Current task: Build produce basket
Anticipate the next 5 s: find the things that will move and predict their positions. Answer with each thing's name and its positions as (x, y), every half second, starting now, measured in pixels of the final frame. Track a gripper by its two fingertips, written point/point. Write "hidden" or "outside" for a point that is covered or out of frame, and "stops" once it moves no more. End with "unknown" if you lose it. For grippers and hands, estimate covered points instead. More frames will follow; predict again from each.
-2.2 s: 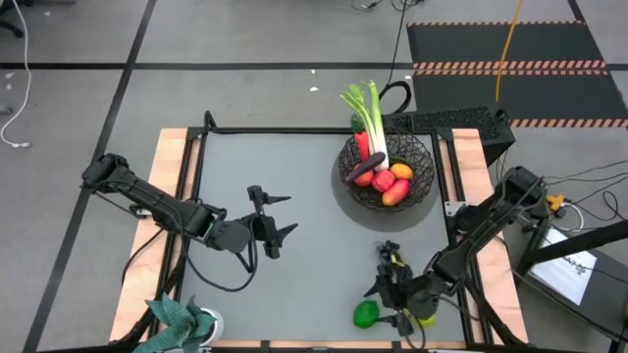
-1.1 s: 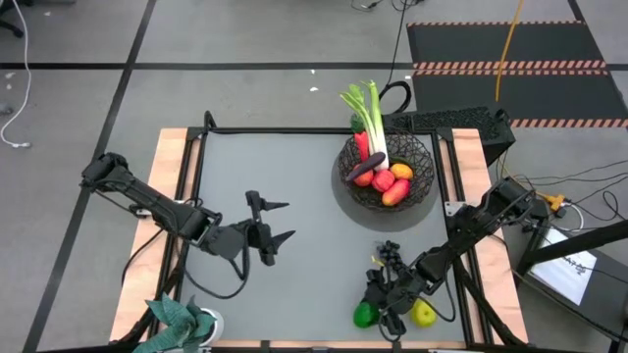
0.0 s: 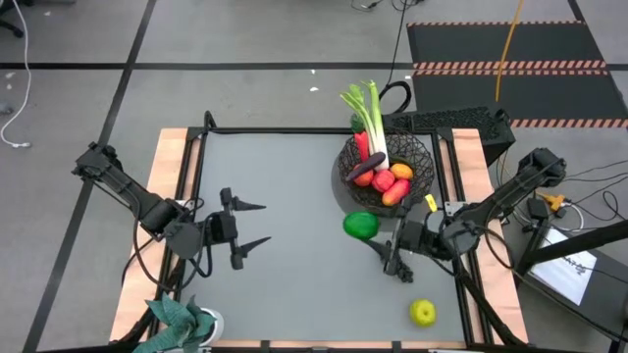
green lime: (361, 226) (360, 230) (359, 233) (358, 235) (360, 227) (373, 188) (383, 171) (397, 174) (412, 177) stops
robot's left gripper: (267, 207)/(272, 237) (267, 208)/(272, 237) (267, 209)/(273, 238) (267, 209)/(273, 238) (267, 209)/(273, 238) (267, 209)/(273, 238) (272, 220)/(277, 249) (276, 223)/(280, 251) (279, 217)/(283, 246) stops
robot's right gripper: (359, 236)/(365, 213) (361, 242)/(362, 219) (360, 244)/(362, 220) (357, 247)/(360, 223) (356, 243)/(360, 220) (364, 195)/(379, 179) (375, 174)/(390, 163) (387, 181)/(405, 170) (375, 194)/(391, 180) (378, 253)/(384, 234) (411, 312)/(413, 291)

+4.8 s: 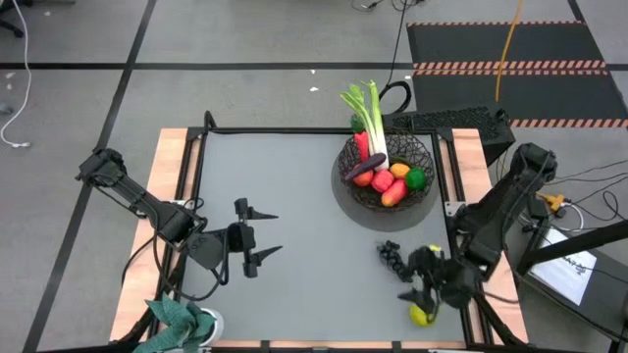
yellow-green apple: (422, 313) (422, 313) (421, 313) (410, 311) (398, 309) (356, 269) (341, 256) (337, 258) (337, 259) (333, 257) (323, 265)
robot's left gripper: (279, 217)/(283, 246) (281, 209)/(286, 237) (282, 209)/(287, 237) (282, 209)/(287, 237) (284, 209)/(289, 237) (301, 223)/(303, 252) (326, 239)/(325, 268) (335, 245)/(331, 274) (336, 249)/(331, 277) (334, 247)/(330, 274) (320, 259)/(318, 278)
robot's right gripper: (398, 297)/(401, 276) (420, 315)/(423, 293) (418, 322)/(423, 302) (417, 329)/(421, 310) (394, 321)/(393, 300) (356, 284)/(355, 257) (339, 267)/(337, 241) (336, 269)/(332, 243) (336, 271)/(332, 243) (345, 267)/(343, 235) (364, 257)/(365, 225)

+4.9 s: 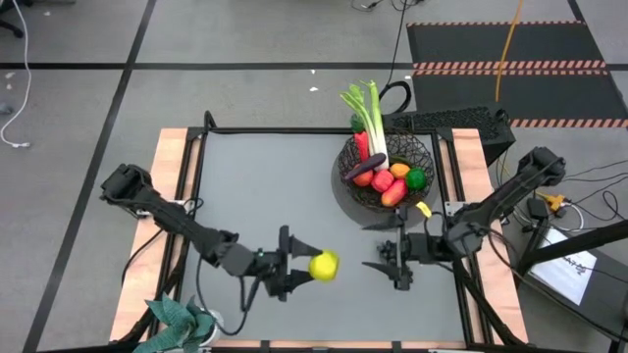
yellow-green apple: (324, 266) (322, 263) (325, 248) (333, 242) (334, 249) (336, 243) (340, 226) (357, 204) (376, 180) (395, 157) (400, 155)
robot's left gripper: (323, 254)/(321, 276) (316, 262)/(315, 278) (322, 235)/(325, 261) (331, 232)/(332, 257) (332, 241)/(330, 265) (331, 235)/(331, 263) (302, 215)/(306, 247) (285, 209)/(290, 241) (284, 211)/(288, 243) (285, 206)/(290, 238) (284, 206)/(289, 238)
robot's right gripper: (362, 261)/(363, 229) (364, 255)/(365, 224) (361, 257)/(363, 226) (348, 262)/(351, 234) (337, 265)/(339, 233) (334, 262)/(335, 233) (335, 249)/(340, 222) (349, 192)/(365, 172) (374, 149)/(392, 134) (388, 146)/(408, 138) (373, 155)/(390, 145)

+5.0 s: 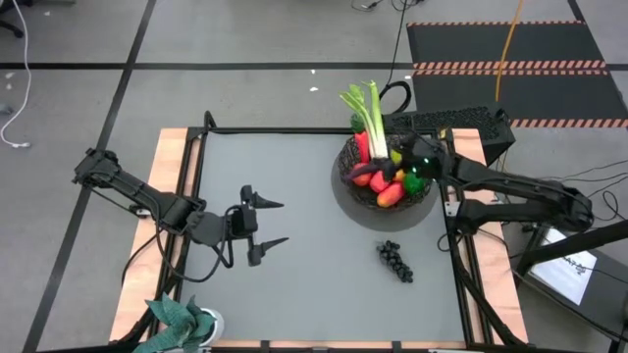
bunch of dark grapes: (395, 261) (395, 261) (395, 261) (395, 261) (395, 261) (395, 261) (394, 261) (394, 261) (389, 257) (380, 253) (378, 263)
robot's right gripper: (373, 155)/(390, 145) (366, 223)/(374, 204) (364, 268)/(368, 246) (360, 275)/(371, 260) (360, 259)/(377, 243) (365, 260)/(382, 244) (361, 261)/(378, 246) (372, 254)/(384, 241) (374, 251)/(376, 249) (356, 252)/(356, 250) (354, 262)/(354, 260)

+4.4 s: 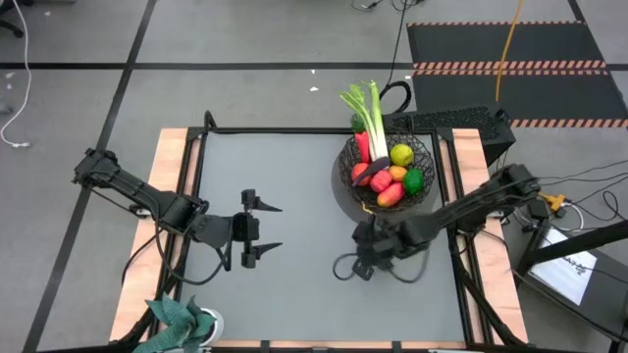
bunch of dark grapes: (381, 251) (378, 261) (376, 271) (373, 280) (379, 286) (371, 277) (367, 246) (378, 188) (387, 173) (394, 168) (396, 168)
robot's left gripper: (282, 211)/(282, 243) (282, 211)/(283, 243) (281, 214)/(283, 245) (280, 219)/(281, 251) (280, 219)/(281, 251) (280, 219)/(281, 251) (280, 219)/(281, 251) (280, 219)/(281, 251) (285, 202)/(287, 233) (286, 188)/(292, 218) (287, 188)/(291, 219)
robot's right gripper: (358, 253)/(359, 252) (353, 253)/(354, 252) (357, 276)/(357, 275) (367, 297)/(367, 295) (376, 305)/(376, 303) (364, 283)/(364, 281) (352, 249)/(352, 248) (357, 181)/(358, 180) (381, 162)/(383, 160) (378, 162)/(380, 160) (388, 151)/(396, 145)

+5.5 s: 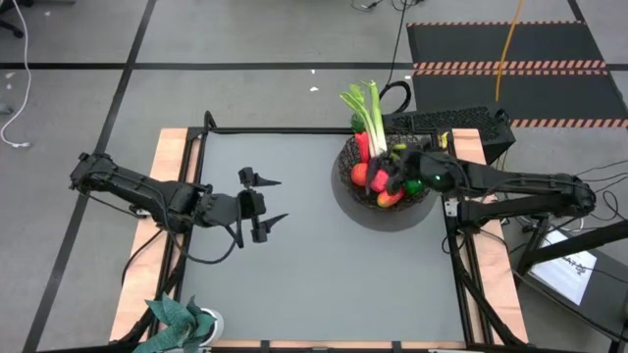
robot's left gripper: (283, 184)/(289, 214) (266, 169)/(275, 194) (264, 178)/(266, 184) (265, 182)/(265, 182) (259, 186)/(259, 186) (254, 187)/(254, 187) (249, 190)/(249, 191) (253, 201)/(253, 201) (253, 206)/(254, 206) stops
robot's right gripper: (378, 158)/(388, 148) (367, 208)/(368, 200) (374, 216)/(374, 215) (385, 211)/(385, 211) (394, 210)/(394, 210) stops

